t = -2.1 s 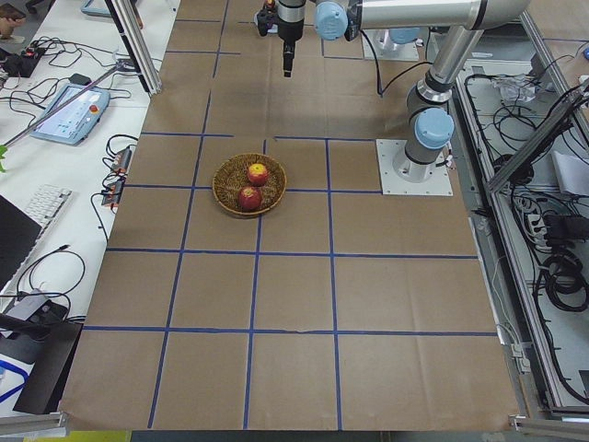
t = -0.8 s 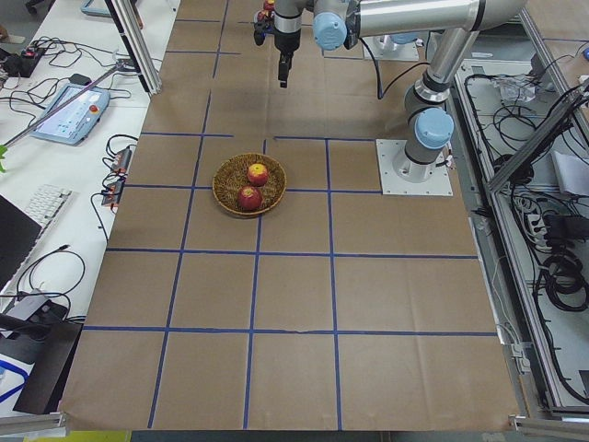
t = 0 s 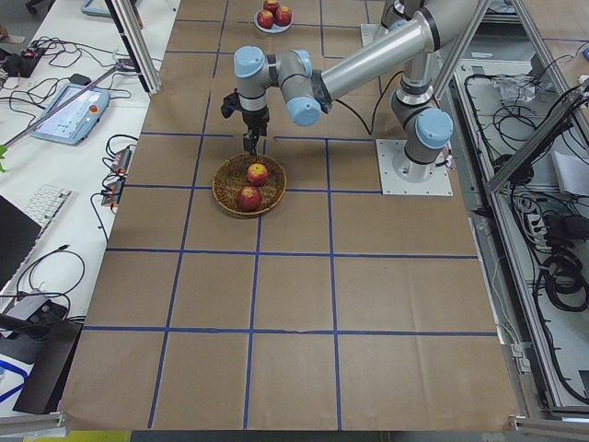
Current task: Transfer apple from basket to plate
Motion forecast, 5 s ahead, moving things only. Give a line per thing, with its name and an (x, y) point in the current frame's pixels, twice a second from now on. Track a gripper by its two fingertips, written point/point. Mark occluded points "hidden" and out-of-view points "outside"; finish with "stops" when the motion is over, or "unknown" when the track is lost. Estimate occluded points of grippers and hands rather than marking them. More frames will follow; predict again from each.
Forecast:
red-yellow apple: (258, 174) (258, 174) (258, 174) (258, 169) (260, 149) (262, 130) (264, 112) (265, 102) (266, 92) (267, 87) (267, 87)
robot's left gripper: (254, 155)/(264, 136) (248, 178)/(257, 159) (252, 182)/(261, 163) (254, 185)/(262, 167) (254, 184)/(260, 172) (256, 160)/(260, 148) (264, 115)/(265, 105) (264, 94)/(265, 84) stops

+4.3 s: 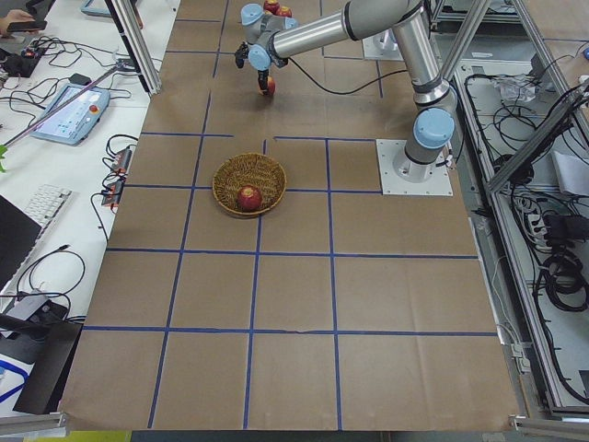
red-yellow apple: (267, 87) (267, 87) (267, 87) (267, 87) (267, 87) (267, 87) (267, 87) (267, 87) (266, 82) (265, 67) (263, 51)
robot's left gripper: (266, 94)/(267, 85) (267, 95)/(268, 85) (267, 95)/(268, 83) (265, 89)/(266, 75) (260, 70)/(261, 54) (260, 63)/(262, 46) (272, 61)/(274, 43) (280, 60)/(281, 42) stops
robot's right gripper: outside outside outside outside outside outside (269, 24)/(271, 10) (263, 71)/(266, 57) (266, 94)/(268, 79) (265, 95)/(267, 83) (260, 75)/(261, 66)

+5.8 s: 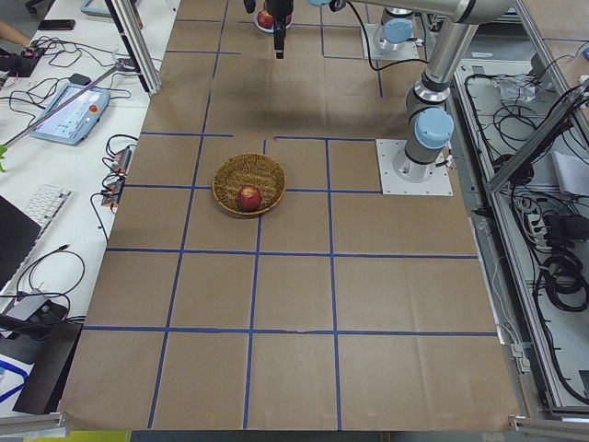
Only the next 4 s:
robot's right gripper: (274, 15)/(273, 7) (274, 2)/outside (273, 5)/outside (273, 7)/(271, 1) (272, 6)/outside (269, 1)/outside outside outside outside

